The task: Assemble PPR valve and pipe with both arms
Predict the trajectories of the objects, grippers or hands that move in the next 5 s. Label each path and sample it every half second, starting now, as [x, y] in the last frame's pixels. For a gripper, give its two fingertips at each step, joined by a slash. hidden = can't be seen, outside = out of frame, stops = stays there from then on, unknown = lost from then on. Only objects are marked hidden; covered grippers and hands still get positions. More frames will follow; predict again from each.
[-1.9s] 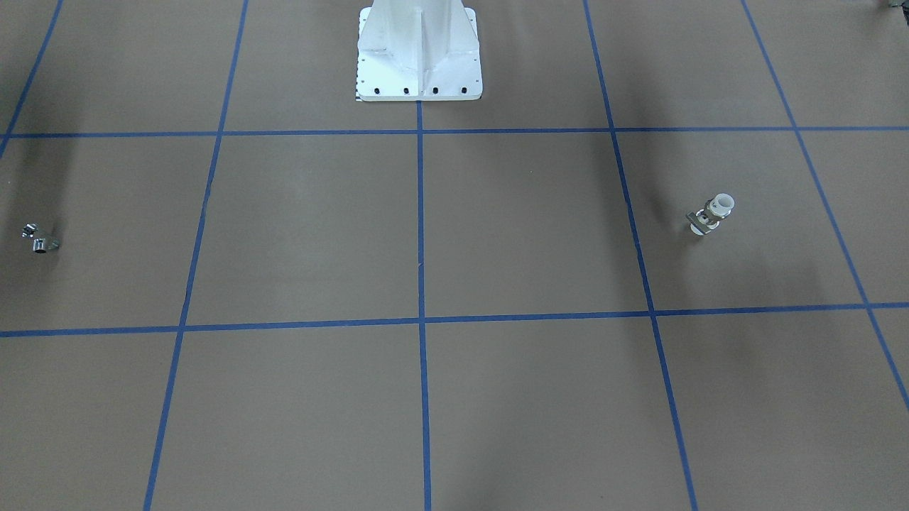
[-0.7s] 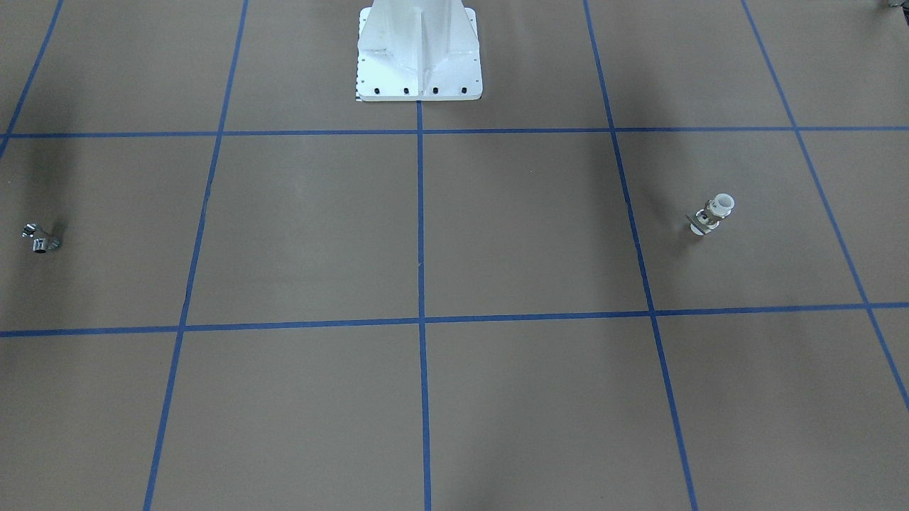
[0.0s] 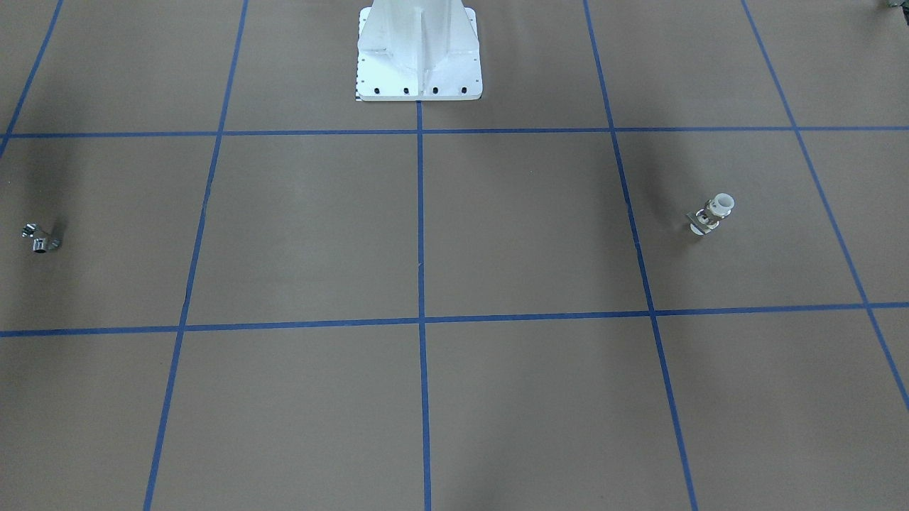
white PPR valve: [710, 214] [710, 214] [710, 214] [710, 214] [710, 214] [710, 214] [711, 214] [712, 213] [688, 217] [639, 223] [551, 230]
robot's left gripper: outside [901, 233]/[847, 207] [805, 237]/[755, 218] [756, 229]/[708, 213] [742, 226]/[695, 211] [738, 224]/[697, 212] [735, 225]/[699, 213] [726, 222]/[704, 215] [711, 221]/[687, 215] [633, 237]/[608, 232] [513, 240]/[487, 237]

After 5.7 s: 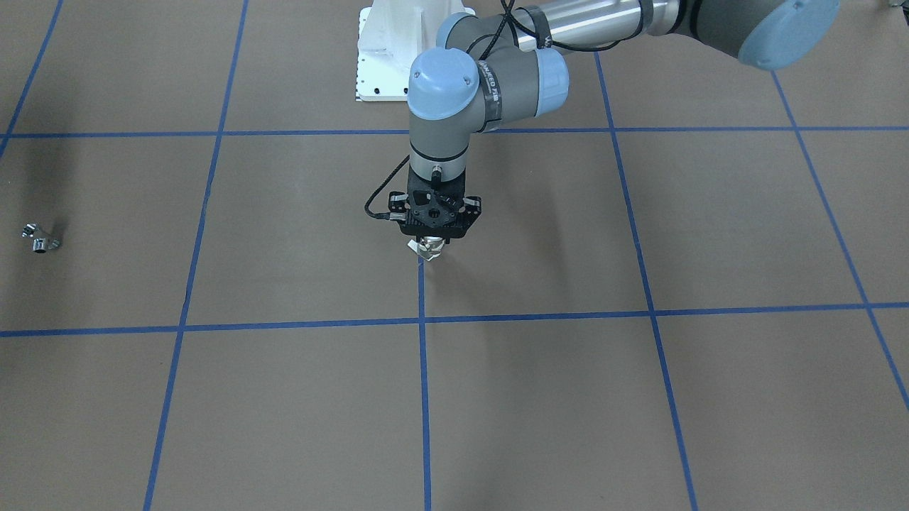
robot's left gripper: [438, 249]/[413, 247] [428, 244]/[403, 242] [428, 243]/[402, 241] [428, 237]/[388, 232] [489, 206]/[433, 197] [659, 176]/[599, 160] outside/[860, 158] outside outside stops
robot's right gripper: outside outside outside outside outside outside outside outside [12, 206]/outside [47, 216]/outside [55, 238]/[2, 250]

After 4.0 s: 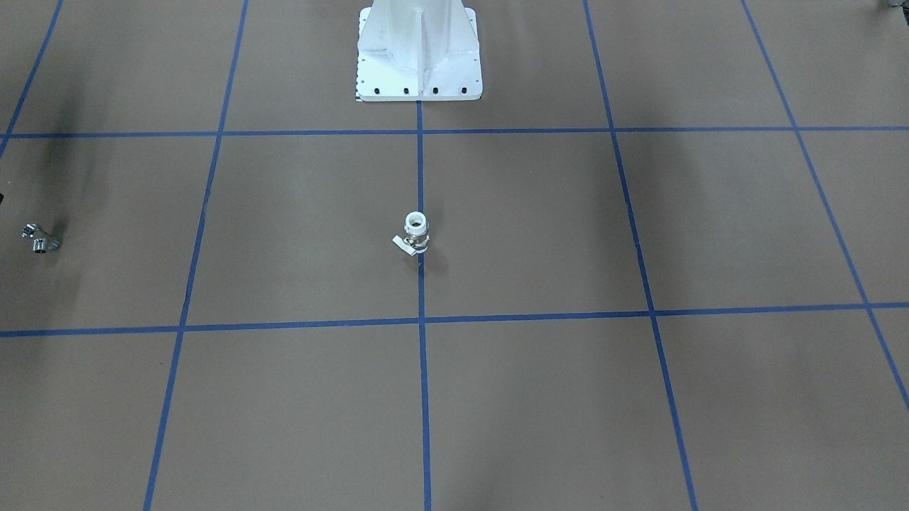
small metal pipe fitting: [40, 237] [40, 237] [40, 237] [40, 237] [44, 239] [47, 240] [55, 243] [89, 253] [123, 263] [236, 240] [333, 221]
robot's right gripper: [15, 207]/outside [47, 217]/outside [56, 238]/[3, 250] [56, 240]/[8, 251] [55, 236]/[9, 246] [51, 240]/[34, 244] [61, 245]/[45, 249] [91, 276]/[74, 280] [136, 263]/[117, 266] [266, 230]/[247, 230] [343, 227]/[325, 224]

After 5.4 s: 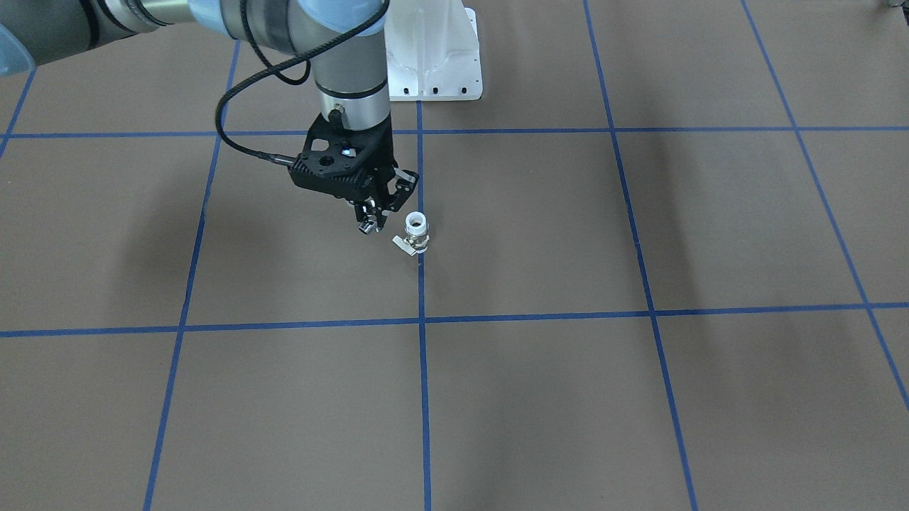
small metal pipe fitting: [371, 221] [387, 220] [404, 218] [412, 217] stops
robot's right gripper: [399, 229]/[382, 224] [422, 230]/[406, 225] [421, 225]/[405, 220] [422, 224]/[406, 218] [423, 223]/[407, 217] [422, 222]/[407, 216] [420, 223]/[404, 218] [421, 223]/[402, 216] [438, 225]/[387, 208] [419, 230]/[358, 217] [237, 268]/[162, 266]

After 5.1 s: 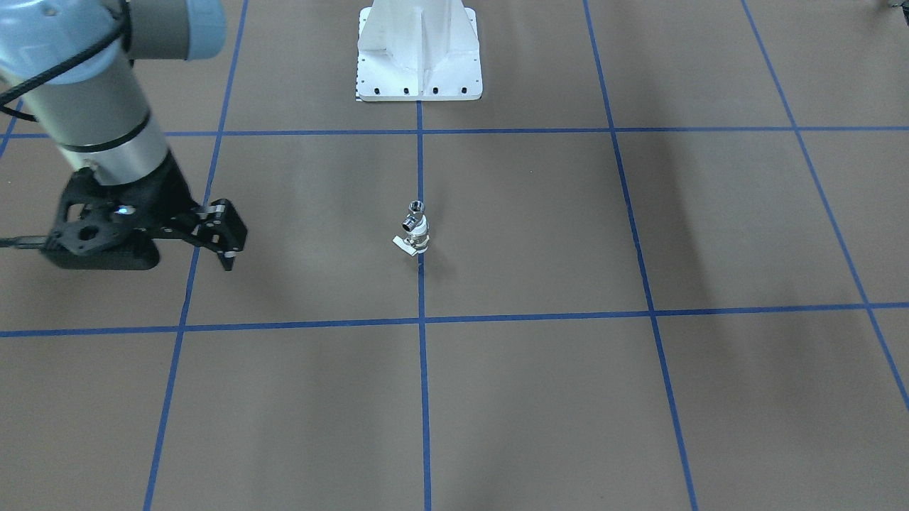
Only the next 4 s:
robot's right gripper: [181, 275]/[105, 278] outside outside outside outside stops

